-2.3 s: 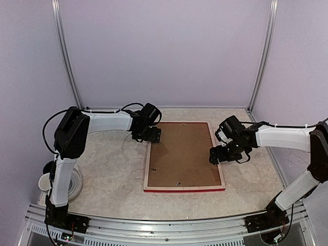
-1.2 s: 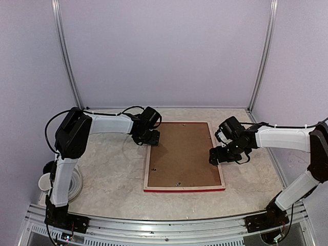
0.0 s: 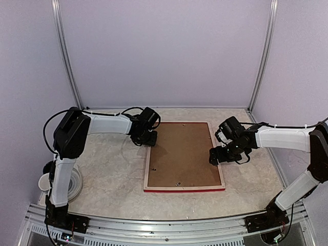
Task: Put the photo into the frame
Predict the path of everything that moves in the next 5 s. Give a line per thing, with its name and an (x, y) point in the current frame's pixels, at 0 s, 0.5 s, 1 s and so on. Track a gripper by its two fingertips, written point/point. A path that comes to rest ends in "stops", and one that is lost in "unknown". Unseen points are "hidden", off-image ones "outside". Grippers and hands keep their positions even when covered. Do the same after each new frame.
robot's left gripper: (146, 141)/(153, 142) (147, 141)/(150, 141) (142, 140)/(151, 141) (142, 140)/(150, 141) (145, 141)/(151, 142) (146, 141)/(150, 142) (141, 134)/(154, 135) (139, 143)/(158, 146) (135, 159)/(154, 162) (132, 162)/(150, 166) (132, 165)/(149, 169)
robot's right gripper: (210, 161)/(226, 158) (210, 161)/(226, 158) (210, 161)/(226, 159) (210, 161)/(227, 159) (210, 161)/(227, 159) (210, 162)/(226, 159) (210, 163)/(227, 159) (211, 161)/(230, 158) (213, 159)/(231, 156) stops

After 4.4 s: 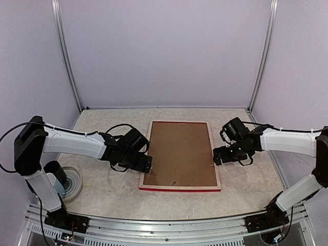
robot's left gripper: (132, 163)/(150, 167) (132, 165)/(149, 169) (134, 165)/(150, 169) (135, 164)/(149, 167) (137, 163)/(149, 165) (139, 163)/(149, 165) (142, 164)/(149, 165) (142, 156)/(152, 158) (138, 161)/(148, 163) (140, 162)/(149, 164) (143, 163)/(147, 164)

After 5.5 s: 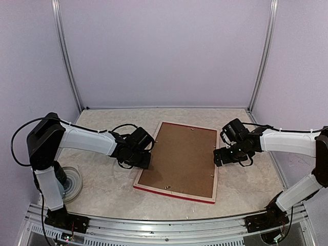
robot's left gripper: (140, 162)/(149, 164) (140, 163)/(149, 165) (142, 165)/(148, 166) (143, 164)/(147, 164) (139, 156)/(153, 158) (131, 158)/(152, 162) (126, 177)/(146, 184) (124, 192)/(144, 201) (128, 186)/(149, 193) (126, 182)/(146, 188) (122, 176)/(142, 180)
robot's right gripper: (214, 161)/(233, 158) (214, 163)/(233, 160) (215, 168)/(234, 165) (214, 168)/(232, 166) (214, 168)/(232, 165) (213, 149)/(232, 149) (213, 124)/(230, 127) (208, 123)/(222, 127) (206, 125)/(220, 128) (204, 125)/(218, 128) (206, 130)/(219, 133)

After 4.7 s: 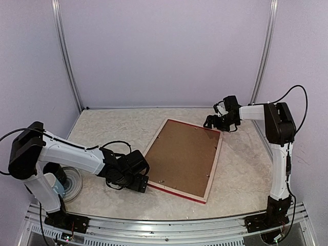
red-edged wooden picture frame: (182, 155) (180, 152) (178, 149) (177, 148) stops
robot's left gripper: (125, 180)/(145, 186) (119, 172)/(139, 174) (116, 165)/(135, 166) (113, 161)/(132, 160) (104, 155)/(122, 152) (113, 145)/(131, 141) (126, 151)/(145, 150) (129, 153)/(148, 154) (149, 145)/(168, 147) (151, 152)/(170, 156) (151, 152)/(170, 156)
robot's right gripper: (204, 127)/(217, 129) (208, 134)/(221, 137) (209, 142)/(223, 144) (211, 152)/(225, 155) (214, 159)/(230, 163) (216, 140)/(232, 143) (212, 144)/(224, 145) (212, 142)/(223, 144) (212, 143)/(221, 144) (212, 144)/(221, 145) (214, 145)/(222, 146)

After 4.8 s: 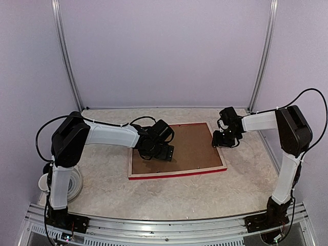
robot's left gripper: (151, 152)/(170, 156) (152, 152)/(170, 155) (152, 152)/(170, 155) (152, 152)/(170, 155) (152, 152)/(171, 155) (153, 151)/(171, 155) (165, 144)/(184, 147) (169, 152)/(187, 157) stops
robot's right gripper: (213, 145)/(221, 145) (215, 146)/(223, 146) (215, 146)/(224, 147) (217, 144)/(226, 145) (217, 147)/(225, 147) (217, 146)/(225, 146) (216, 146)/(223, 146) (215, 146)/(220, 147) (217, 146)/(220, 146) (215, 146)/(221, 146) (211, 134)/(223, 134)

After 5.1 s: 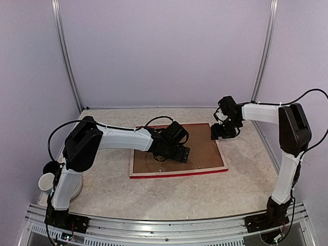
robot's left gripper: (169, 152)/(186, 157) (169, 152)/(186, 158) (169, 153)/(186, 158) (169, 152)/(186, 158) (169, 153)/(186, 158) (169, 153)/(186, 158) (169, 153)/(186, 158) (168, 153)/(186, 158) (168, 153)/(185, 158) (165, 151)/(183, 157) (145, 130)/(165, 133)
robot's right gripper: (212, 139)/(223, 137) (215, 145)/(224, 143) (216, 143)/(226, 142) (217, 145)/(226, 143) (218, 138)/(228, 137) (217, 146)/(226, 145) (216, 146)/(225, 144) (214, 147)/(222, 145) (216, 146)/(220, 145) (214, 146)/(221, 145) (213, 147)/(223, 147)

